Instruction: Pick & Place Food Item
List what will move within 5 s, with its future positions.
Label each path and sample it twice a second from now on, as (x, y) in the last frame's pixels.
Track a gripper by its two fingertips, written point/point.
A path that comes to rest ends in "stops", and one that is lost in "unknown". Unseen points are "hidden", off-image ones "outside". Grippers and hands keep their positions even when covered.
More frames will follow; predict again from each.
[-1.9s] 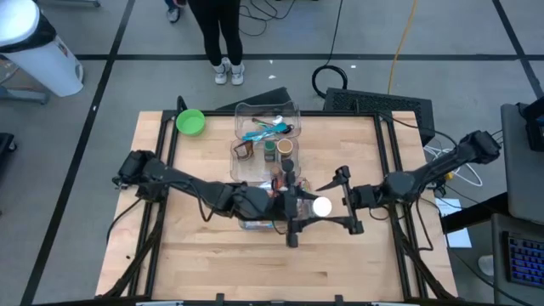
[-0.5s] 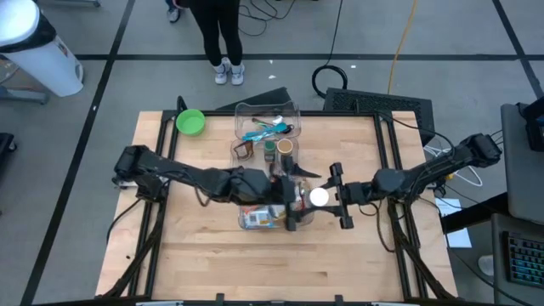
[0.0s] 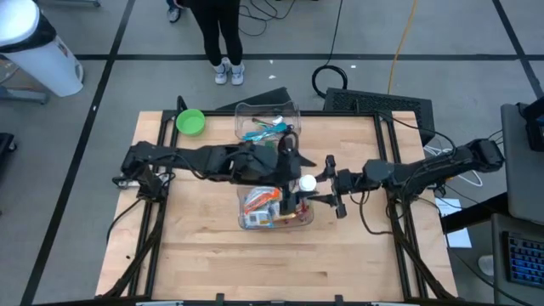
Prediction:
white-capped spice bottle: (306, 187) (305, 189) (304, 188) (303, 187) (283, 169) (260, 142) (257, 154) (254, 159) (253, 162) (255, 162) (258, 163)
robot's left gripper: (317, 165)/(318, 192) (318, 167)/(321, 193) (312, 169)/(315, 193) (313, 175)/(314, 190) (294, 161)/(294, 175) (262, 126)/(264, 138) (261, 148)/(263, 159) (258, 150)/(260, 160) (256, 153)/(259, 163) (258, 155)/(261, 164) (261, 156)/(264, 165)
robot's right gripper: (307, 196)/(305, 184) (308, 199)/(305, 187) (308, 199)/(305, 188) (307, 198)/(305, 186) (308, 196)/(305, 172) (319, 176)/(320, 153) (318, 168)/(321, 145) (314, 158)/(320, 137) (309, 158)/(315, 137) stops

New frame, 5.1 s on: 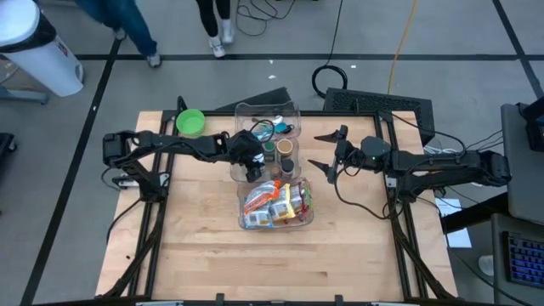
robot's left gripper: (261, 156)/(264, 165) (259, 152)/(265, 169) (268, 147)/(272, 162) (257, 136)/(259, 153) (229, 139)/(232, 156) (207, 137)/(211, 153) (207, 143)/(210, 158) (211, 148)/(214, 161) (211, 148)/(215, 161) (214, 152)/(216, 161) (214, 154)/(215, 157)
robot's right gripper: (308, 159)/(314, 138) (308, 159)/(314, 138) (308, 159)/(314, 138) (311, 157)/(317, 136) (332, 148)/(340, 128) (348, 146)/(357, 128) (348, 152)/(356, 135) (346, 154)/(354, 136) (345, 154)/(353, 137) (342, 158)/(350, 141) (344, 152)/(348, 145)

